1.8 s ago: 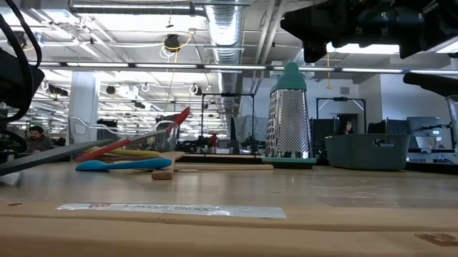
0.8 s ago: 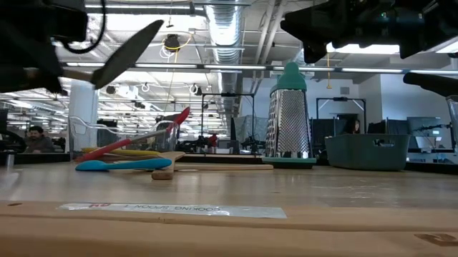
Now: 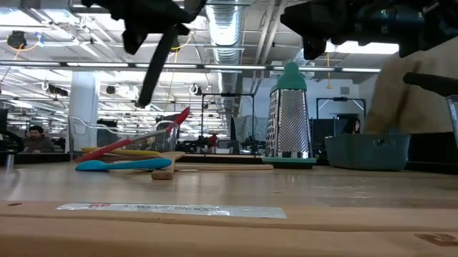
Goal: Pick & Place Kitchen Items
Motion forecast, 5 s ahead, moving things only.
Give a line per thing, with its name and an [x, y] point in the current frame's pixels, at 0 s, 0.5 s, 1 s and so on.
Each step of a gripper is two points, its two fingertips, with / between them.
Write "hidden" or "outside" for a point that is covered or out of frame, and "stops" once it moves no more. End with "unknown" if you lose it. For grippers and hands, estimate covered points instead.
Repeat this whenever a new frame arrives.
black serving spoon: [169, 39] [184, 39] [199, 40] [215, 40] [219, 50] [222, 59] [226, 64] [229, 67] [265, 52] [340, 21] hidden
robot's left gripper: [190, 25]/[190, 23] [228, 26]/[229, 24] [227, 35]/[228, 34] [225, 37]/[227, 36] [225, 50]/[226, 49] [235, 63]/[237, 62] [235, 63]/[238, 61] [226, 26]/[230, 18] outside outside outside
robot's right gripper: [284, 13]/[280, 18] [280, 1]/[278, 6] [269, 15]/[268, 19] [234, 27]/[241, 35] [236, 5]/[241, 15] [238, 10]/[240, 14] [241, 21]/[241, 21] [241, 25]/[241, 25] [267, 5]/[267, 5] outside outside

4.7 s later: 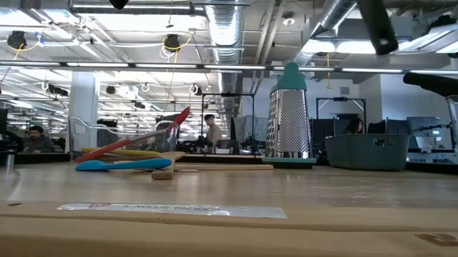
robot's right gripper: outside outside outside outside outside outside outside outside outside outside [243, 10]/[243, 10]

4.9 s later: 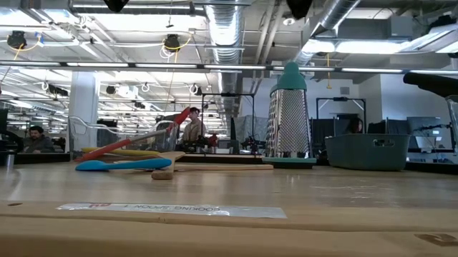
blue silicone spoon: [123, 165] [123, 165] [123, 165] [123, 165] [123, 165] [123, 165] [123, 165] [123, 165] [121, 159] [111, 130] [102, 100]
wooden spatula: [167, 164] [167, 164] [167, 164] [167, 164] [167, 164] [167, 164] [167, 164] [167, 164] [165, 164] [156, 163] [146, 163]
robot's left gripper: outside [124, 52]/[119, 46] [126, 76]/[120, 72] [156, 107]/[151, 105] [156, 121]/[150, 121] [153, 128]/[140, 128] [149, 145]/[135, 147] [144, 162]/[129, 164] [146, 177]/[134, 180] [140, 179]/[133, 180] [120, 139]/[119, 139]
robot's right gripper: outside [230, 26]/[230, 26] [260, 27]/[260, 27] [269, 31]/[269, 31] [269, 42]/[269, 42] stops

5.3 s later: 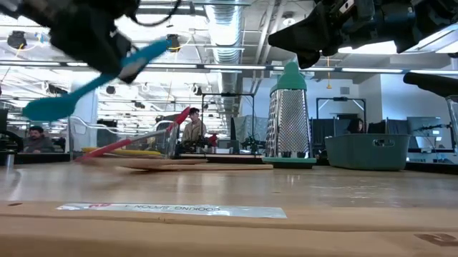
blue silicone spoon: [96, 83] [126, 47] [128, 56] [122, 83] [114, 115] [111, 135] [110, 146] [110, 149] [110, 151] stops
robot's left gripper: [126, 73]/[124, 72] [157, 32]/[157, 31] [148, 42]/[148, 42] [141, 73]/[142, 74] [133, 106]/[133, 107] [133, 126]/[133, 127] [131, 125]/[136, 128] [149, 111]/[153, 112] [169, 80]/[169, 80] [157, 60]/[157, 60] [146, 47]/[146, 47]
robot's right gripper: [268, 40]/[268, 40] [268, 40]/[268, 40] [268, 38]/[268, 38] [267, 40]/[267, 40] [267, 40]/[267, 40] [267, 40]/[267, 40] [267, 41]/[267, 41] [266, 37]/[266, 37] [264, 31]/[264, 31] stops

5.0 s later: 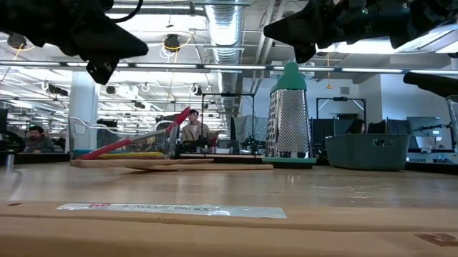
robot's left gripper: [146, 47]/[146, 47] [109, 114]/[109, 114] [89, 125]/[89, 125] [84, 144]/[84, 144] [90, 146]/[90, 146] [106, 137]/[106, 137] [102, 162]/[102, 162] [100, 177]/[100, 177] [110, 139]/[110, 139] [95, 147]/[95, 147] [84, 147]/[84, 147]
robot's right gripper: [264, 31]/[264, 31] [264, 30]/[264, 30] [262, 26]/[262, 26] [262, 26]/[262, 26] [261, 21]/[261, 21] [261, 21]/[261, 21] [261, 21]/[261, 21] [260, 26]/[260, 26] [260, 35]/[260, 35] stops

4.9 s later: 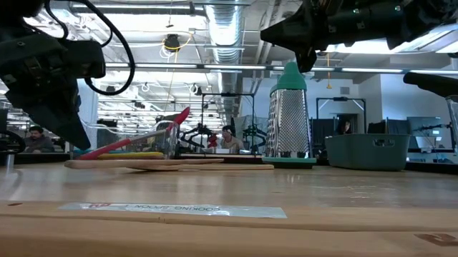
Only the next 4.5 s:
wooden spoon: [198, 167] [196, 167] [195, 166] [195, 166] [195, 166] [195, 166] [190, 166] [183, 166] [177, 166] [173, 166]
robot's left gripper: [86, 147]/[86, 147] [86, 168]/[86, 168] [85, 169]/[85, 169] [86, 169]/[86, 169] [86, 169]/[86, 169] [88, 168]/[88, 168] [90, 167]/[90, 167] [90, 167]/[90, 167] [90, 168]/[90, 168] [89, 172]/[89, 172]
robot's right gripper: [260, 36]/[260, 36] [260, 35]/[260, 35] [258, 53]/[258, 53] [242, 121]/[242, 121] [221, 127]/[228, 134] [224, 127]/[238, 141] [220, 153]/[236, 166] [209, 148]/[221, 159] [198, 157]/[206, 166] [201, 160]/[202, 161]

